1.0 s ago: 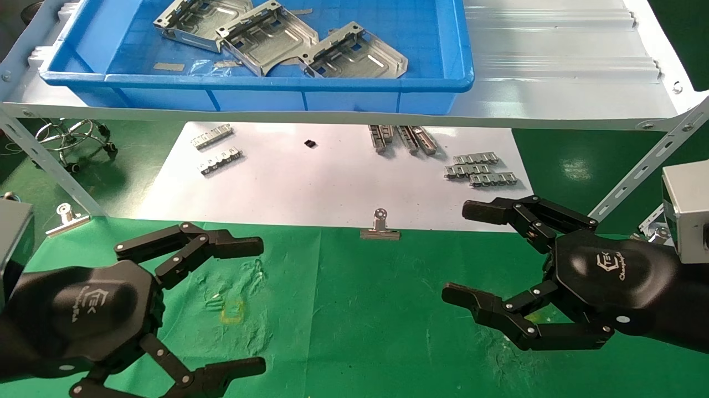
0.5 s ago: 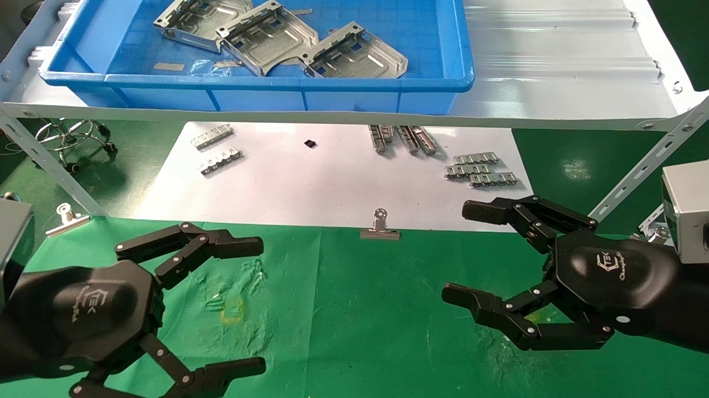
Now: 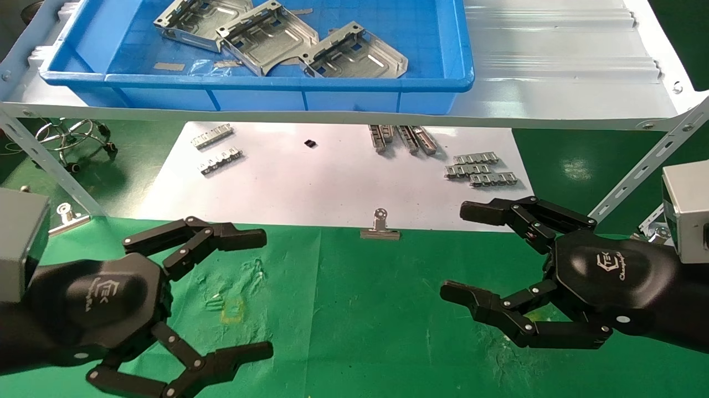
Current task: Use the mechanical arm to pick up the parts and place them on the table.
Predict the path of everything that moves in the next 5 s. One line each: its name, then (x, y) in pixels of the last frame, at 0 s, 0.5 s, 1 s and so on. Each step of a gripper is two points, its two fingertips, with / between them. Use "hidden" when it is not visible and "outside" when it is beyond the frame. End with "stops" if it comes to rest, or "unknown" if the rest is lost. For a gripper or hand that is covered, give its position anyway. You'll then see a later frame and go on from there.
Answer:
silver metal bracket plate: (354, 56) (354, 56) (354, 56) (354, 56) (354, 56) (354, 56) (354, 56) (355, 56) (353, 43) (335, 17) (302, 100)
robot's left gripper: (271, 329)/(266, 240) (312, 206)/(290, 141) (335, 74)/(304, 29) (347, 29)/outside (356, 39)/(322, 5) (358, 49)/(327, 19) (356, 50)/(334, 29) (352, 43)/(343, 35) (347, 25)/(342, 20) outside (316, 21)/(313, 11)
robot's right gripper: (481, 282)/(491, 219) (475, 273)/(484, 223) (470, 257)/(475, 233) (470, 247)/(471, 242) stops

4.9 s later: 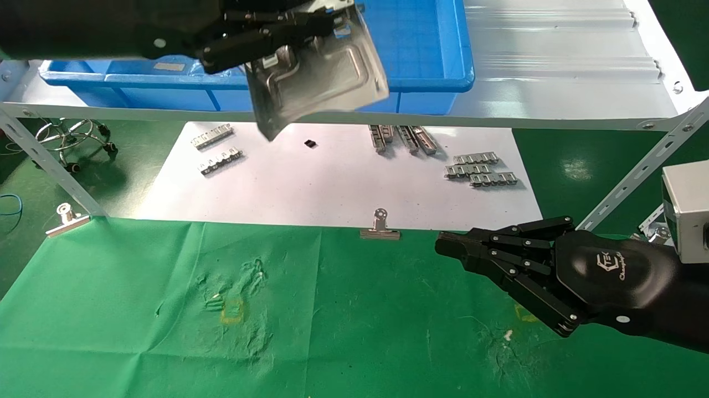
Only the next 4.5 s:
silver metal bracket plate: (316, 67) (249, 230) (206, 328) (220, 320) (228, 315) stops
robot's left gripper: (324, 2)/outside (280, 155)/(279, 143) (243, 281)/(244, 272) (242, 291)/(243, 284) (243, 289)/(244, 280) (251, 293)/(252, 269) (264, 312)/(265, 261) (274, 322)/(272, 253) (276, 330)/(272, 251) (267, 346)/(264, 254)
robot's right gripper: (470, 246)/(470, 243) (470, 246)/(470, 243) (470, 246)/(470, 243) (470, 246)/(470, 243) (470, 246)/(470, 243) (470, 246)/(470, 243) (470, 248)/(471, 241) (470, 258)/(475, 233) (476, 274)/(485, 223) (481, 282)/(491, 219)

